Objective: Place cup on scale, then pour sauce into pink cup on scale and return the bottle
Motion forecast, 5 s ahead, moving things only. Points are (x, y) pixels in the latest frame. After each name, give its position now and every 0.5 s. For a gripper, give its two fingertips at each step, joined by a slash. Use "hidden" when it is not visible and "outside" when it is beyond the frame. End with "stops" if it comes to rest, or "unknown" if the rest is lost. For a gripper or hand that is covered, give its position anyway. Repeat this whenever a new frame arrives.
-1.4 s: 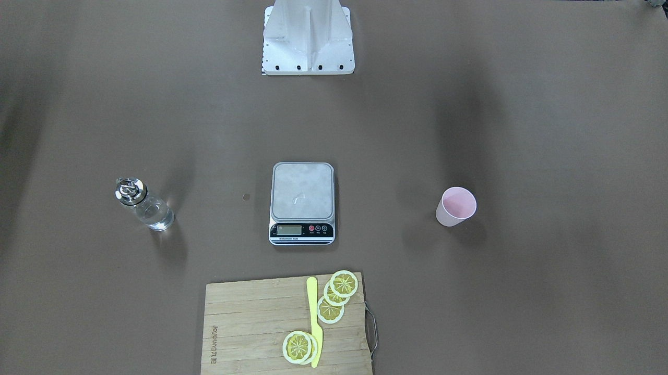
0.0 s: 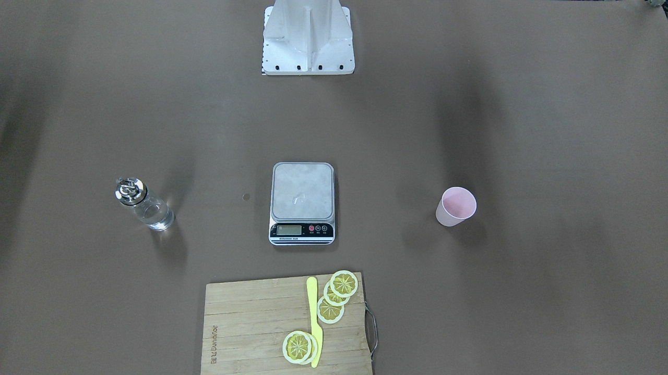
robot's left gripper: outside outside outside outside outside outside outside outside/(650, 152) (593, 164)/(557, 170) (537, 188)/(503, 194) (504, 196)/(471, 202)

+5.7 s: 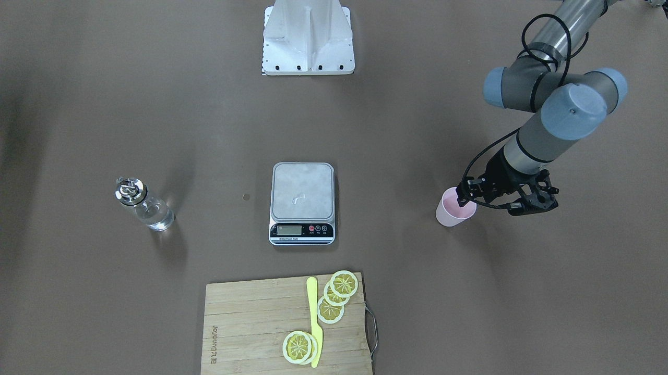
pink cup: (456, 206) (454, 206) (452, 205) (442, 194) (410, 187) (349, 183) (312, 182) (305, 181) stops
robot's left gripper: (486, 200)/(459, 203) (477, 201)/(458, 203) (467, 203)/(465, 203) (468, 193)/(467, 193) (424, 178)/(423, 178) (355, 168)/(354, 169) (324, 175)/(323, 175) (318, 171)/(317, 172) (318, 170)/(317, 170) (318, 170)/(317, 171) (329, 170)/(306, 178)

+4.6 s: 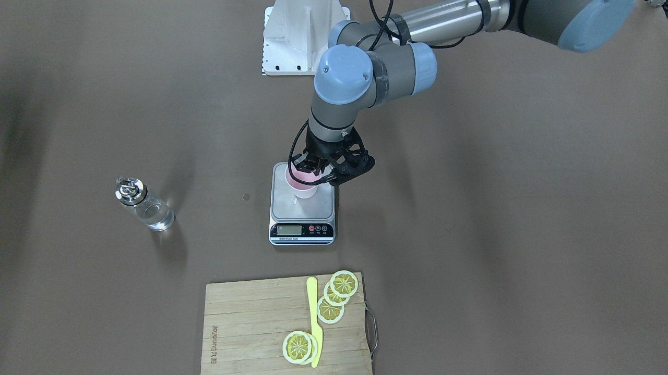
robot's left gripper: (318, 171)/(317, 172) (330, 169)/(305, 178) (345, 158)/(309, 170) (384, 148)/(347, 161) (443, 145)/(404, 157) (461, 146)/(422, 159) (463, 148)/(424, 161) stops
robot's right gripper: outside outside outside outside (26, 133)/outside (114, 127)/(63, 136) (142, 134)/(95, 140) (143, 149)/(98, 157) (151, 167)/(107, 177) (157, 177)/(116, 187) (164, 182)/(122, 192)

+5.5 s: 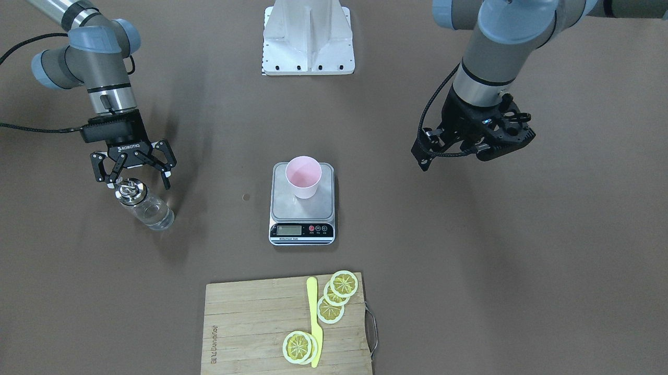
clear glass bottle with metal spout: (146, 205) (146, 205) (146, 205) (148, 206) (151, 207) (153, 209) (137, 217) (152, 209) (170, 200) (187, 192) (192, 191)
robot's left gripper: (462, 153)/(424, 167) (462, 154)/(424, 167) (462, 154)/(424, 168) (462, 154)/(424, 168) (461, 156)/(423, 170) (461, 156)/(423, 170) (461, 156)/(423, 170) (462, 158)/(424, 172) (465, 162)/(427, 176) stops
robot's right gripper: (167, 189)/(124, 198) (171, 195)/(129, 203) (170, 198)/(128, 206) (170, 205)/(129, 212) (170, 209)/(133, 216) (173, 216)/(143, 222) (160, 226)/(127, 233) (146, 234)/(110, 237) (186, 214)/(152, 218) (205, 204)/(171, 210) (203, 206)/(171, 211)

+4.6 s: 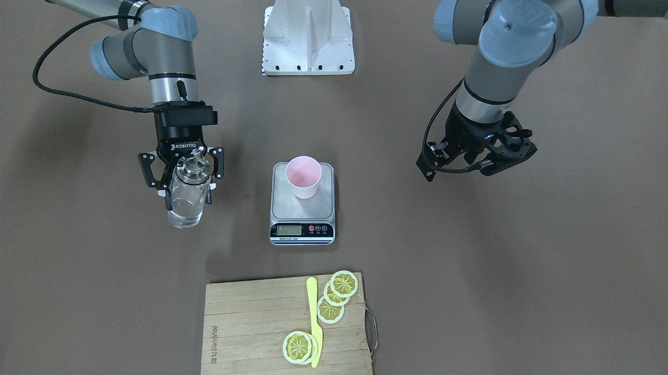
clear glass bottle with metal spout: (189, 191) (193, 191) (196, 192) (201, 192) (209, 191) (216, 190) stops
robot's left gripper: (466, 162)/(429, 177) (470, 163)/(432, 178) (524, 170)/(482, 180) (587, 168)/(540, 172) (601, 167)/(555, 171) (609, 170)/(562, 174) (615, 173)/(568, 177) stops
robot's right gripper: (206, 204)/(171, 209) (201, 207)/(169, 212) (200, 208)/(170, 210) (207, 207)/(181, 207) (217, 210)/(195, 208) (218, 207)/(201, 202) (220, 201)/(208, 194) (218, 199)/(210, 191) (219, 200)/(213, 191) (220, 202)/(215, 193) (227, 203)/(218, 194)

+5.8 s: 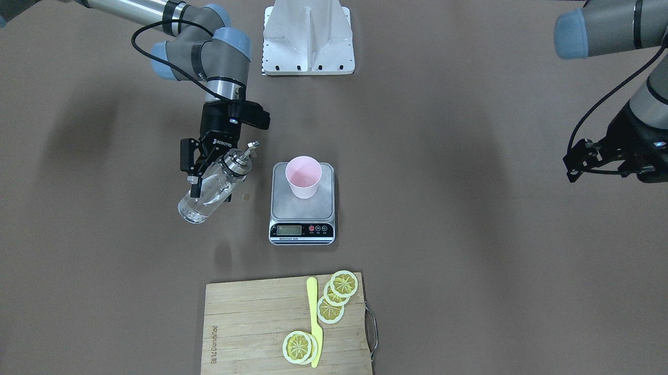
clear glass bottle with metal spout: (215, 187) (178, 196) (140, 204) (103, 212) (88, 215) (89, 216) (93, 217) (100, 221) (105, 223) stops
robot's right gripper: (222, 202)/(195, 198) (190, 211)/(156, 209) (145, 219)/(109, 220) (123, 224)/(91, 225) (110, 226)/(78, 227) (108, 227)/(77, 227) (114, 227)/(83, 227) (121, 231)/(90, 231) (126, 229)/(86, 230) (127, 228)/(84, 228) (133, 214)/(92, 216)

